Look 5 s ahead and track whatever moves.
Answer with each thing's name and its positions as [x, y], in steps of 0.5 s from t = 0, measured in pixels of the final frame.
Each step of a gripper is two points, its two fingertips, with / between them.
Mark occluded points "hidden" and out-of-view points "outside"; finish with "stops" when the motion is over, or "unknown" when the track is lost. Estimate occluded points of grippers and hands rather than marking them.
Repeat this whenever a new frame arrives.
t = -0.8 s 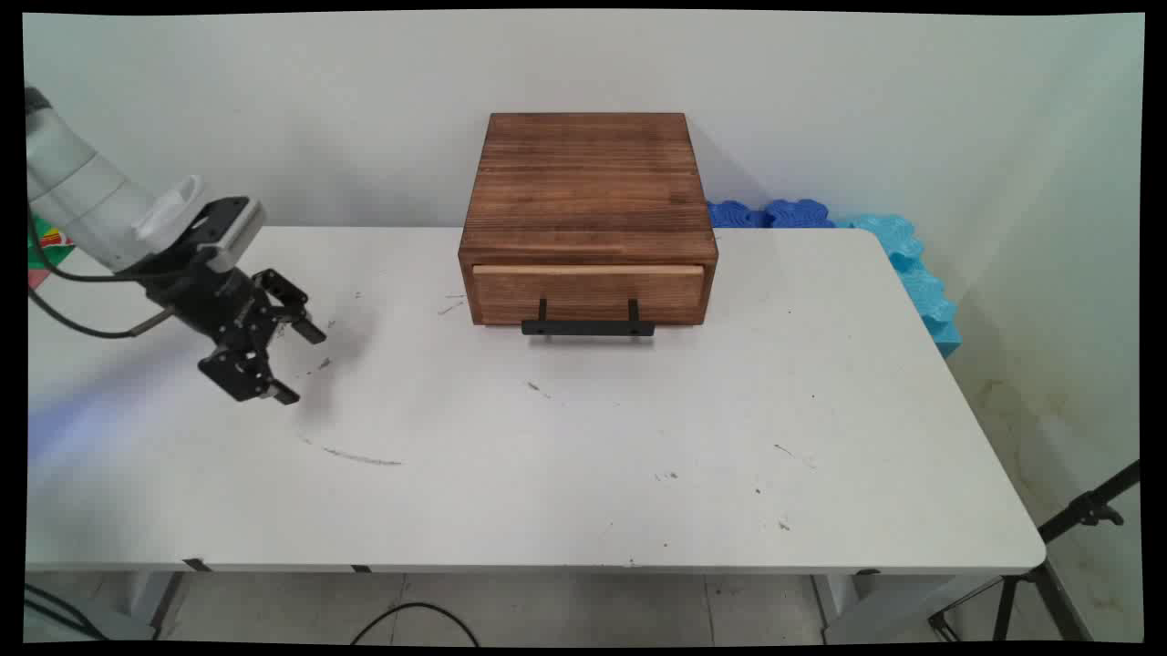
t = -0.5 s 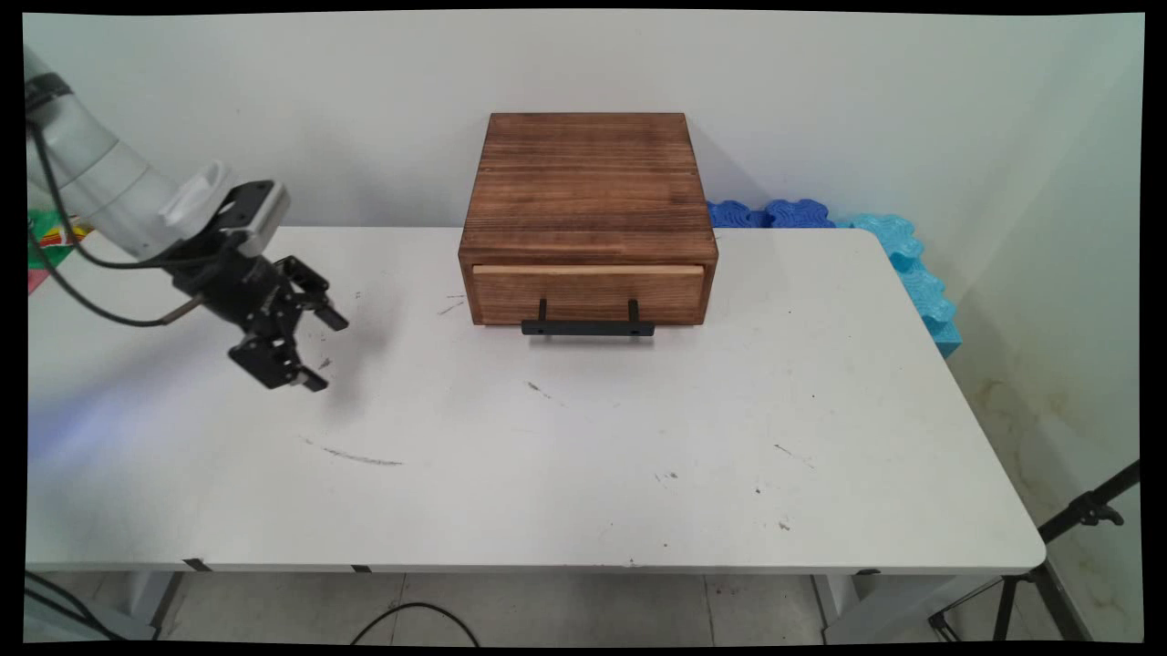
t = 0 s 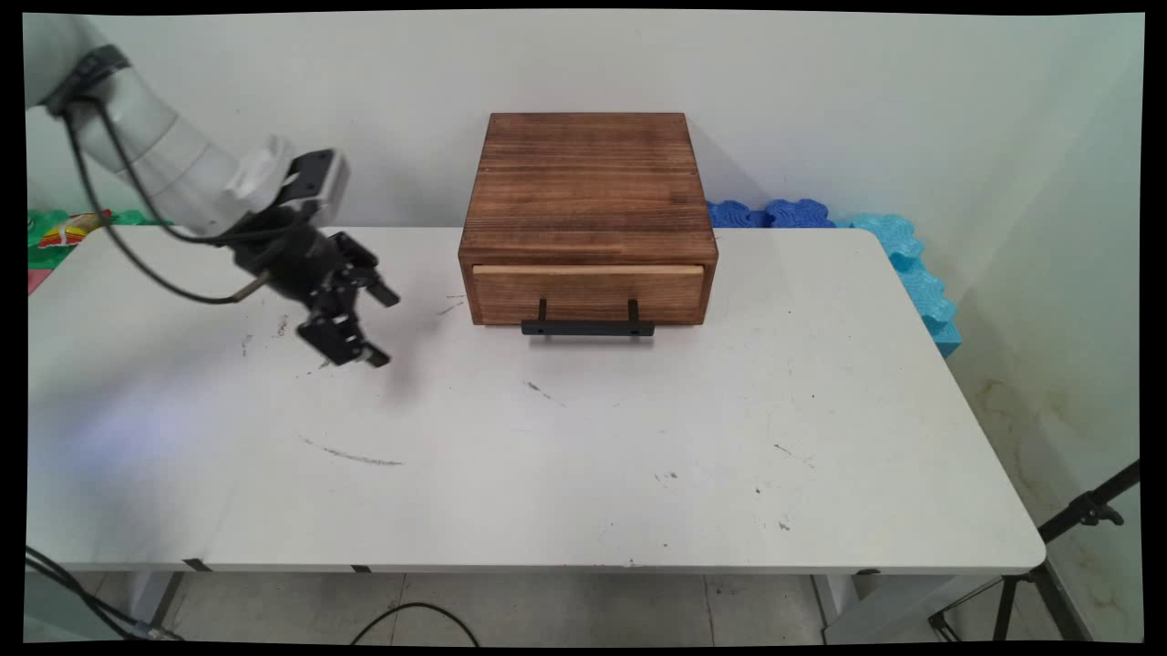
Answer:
wooden drawer with black handle: [587, 297] [587, 297] [587, 297] [587, 297] [587, 297] [587, 297] [587, 301] [588, 309] [589, 318] [589, 329] [590, 341]
black robot gripper: [396, 301]/[385, 361] [454, 285]/[455, 344] [523, 286]/[531, 343] [563, 294]/[573, 352] [583, 306]/[594, 364] [591, 320]/[602, 378] [593, 333]/[605, 394] [593, 349]/[605, 412] [593, 367]/[604, 433] [591, 390]/[602, 458] [590, 418]/[601, 488]

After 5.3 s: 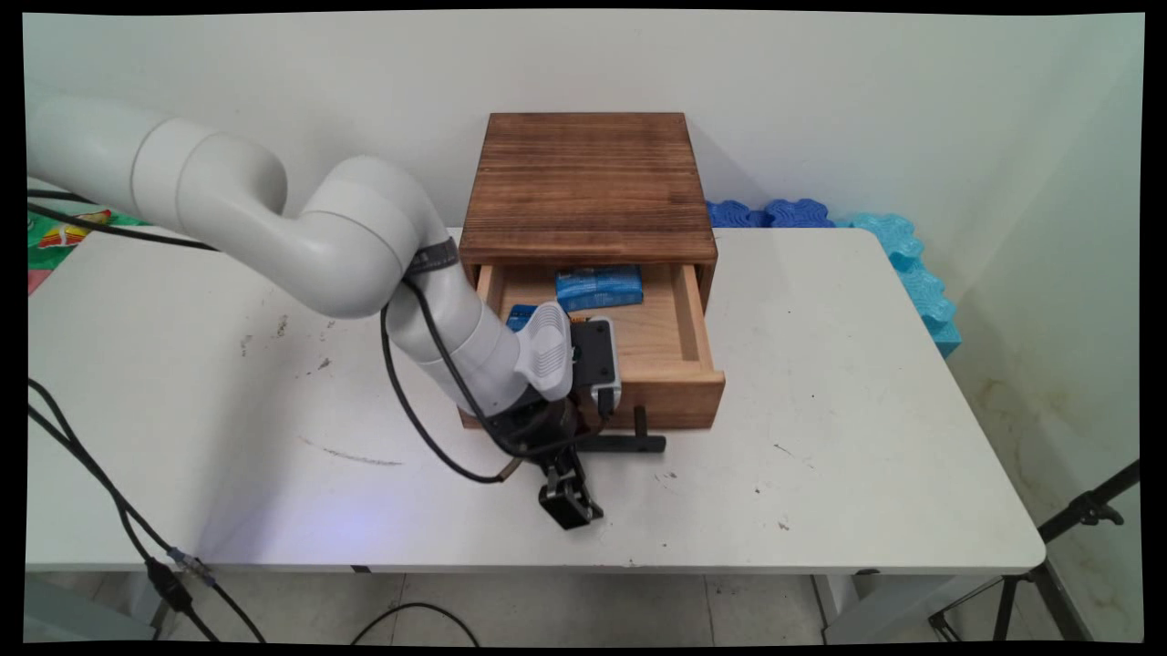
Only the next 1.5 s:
wooden drawer with black handle: [591, 352] [592, 367] [594, 384] [594, 396]
light blue snack packet: [598, 288] [598, 307] [600, 328] [600, 342]
dark blue packet: [531, 328] [527, 350] [523, 374] [522, 389]
small orange and black toy: hidden [574, 354] [573, 375] [573, 391]
black robot gripper: [589, 439]/[600, 512] [587, 472]/[598, 550] [587, 508]/[598, 590] [587, 531]/[600, 614]

